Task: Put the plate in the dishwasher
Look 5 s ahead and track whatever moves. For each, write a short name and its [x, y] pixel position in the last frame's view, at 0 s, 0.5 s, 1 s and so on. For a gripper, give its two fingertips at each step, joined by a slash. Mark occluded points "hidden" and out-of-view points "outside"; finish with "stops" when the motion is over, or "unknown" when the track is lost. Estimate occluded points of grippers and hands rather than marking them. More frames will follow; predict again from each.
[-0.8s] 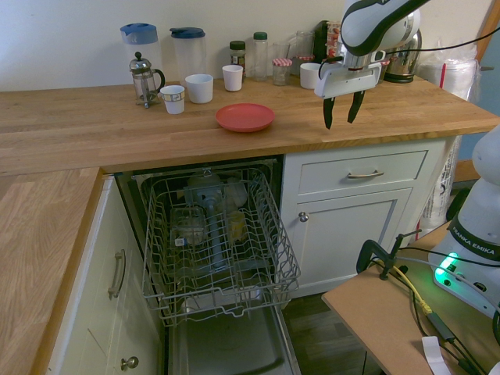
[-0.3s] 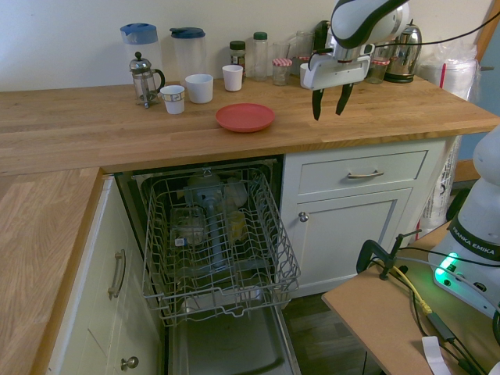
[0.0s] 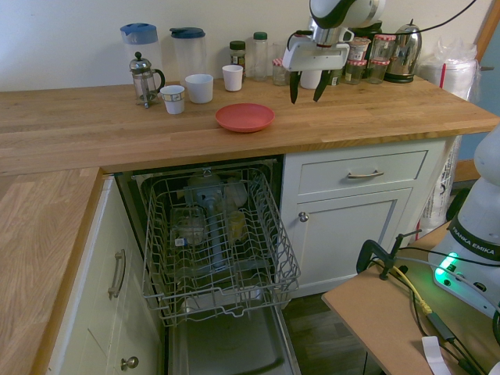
red plate: [245, 117] [245, 117] [245, 117] [245, 117] [245, 117] [243, 117] [243, 115] [240, 95] [218, 100] [209, 130] [211, 145]
robot gripper: [293, 103]/[315, 102] [268, 103]/[291, 105] [258, 108]/[281, 111] [258, 109]/[281, 114] [258, 111]/[277, 115] [261, 114]/[273, 114] [266, 112]/[271, 110] [264, 84]/[268, 82] [236, 77]/[240, 74] [215, 98]/[218, 95] [207, 112]/[209, 108]

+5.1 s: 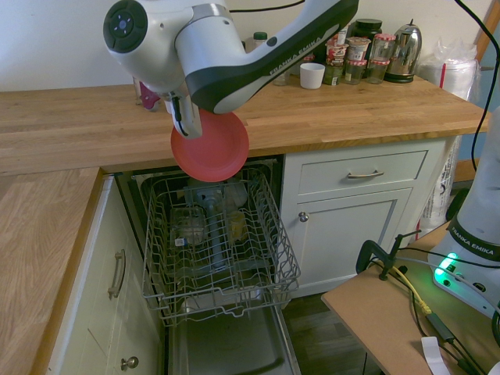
red plate: [209, 143] [194, 181] [193, 201] [198, 218] [196, 227] [197, 229] [194, 235] [195, 251] [195, 260] [195, 261] [195, 264]
robot gripper: [205, 110]/[207, 105] [189, 153]/[191, 148] [187, 174]/[189, 170] [188, 193]/[190, 189] [188, 202]/[189, 198] [186, 204]/[188, 200] [185, 212]/[187, 208] [177, 228]/[179, 224] [172, 240]/[174, 233] [172, 248]/[175, 230] [177, 256]/[179, 232]

